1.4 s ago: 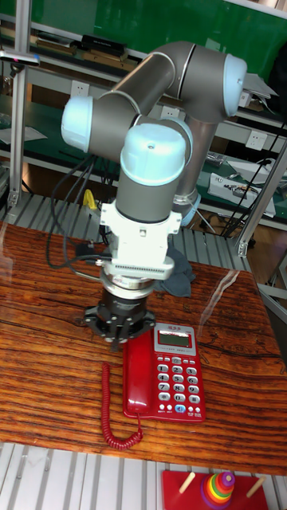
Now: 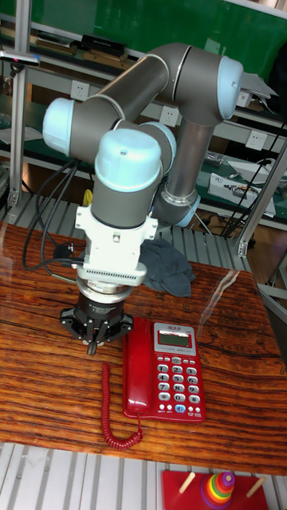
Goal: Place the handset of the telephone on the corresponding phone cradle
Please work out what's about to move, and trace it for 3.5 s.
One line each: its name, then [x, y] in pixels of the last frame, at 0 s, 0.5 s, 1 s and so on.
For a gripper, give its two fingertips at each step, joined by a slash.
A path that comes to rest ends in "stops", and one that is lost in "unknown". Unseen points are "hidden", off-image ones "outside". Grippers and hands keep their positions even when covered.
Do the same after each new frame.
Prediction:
robot gripper: [90, 354]/[93, 355] [86, 361]/[90, 361] [83, 367]/[87, 368] [83, 368]/[87, 368] [83, 369]/[87, 369] [81, 369]/[85, 369] [78, 367]/[81, 368] [74, 366]/[78, 366]

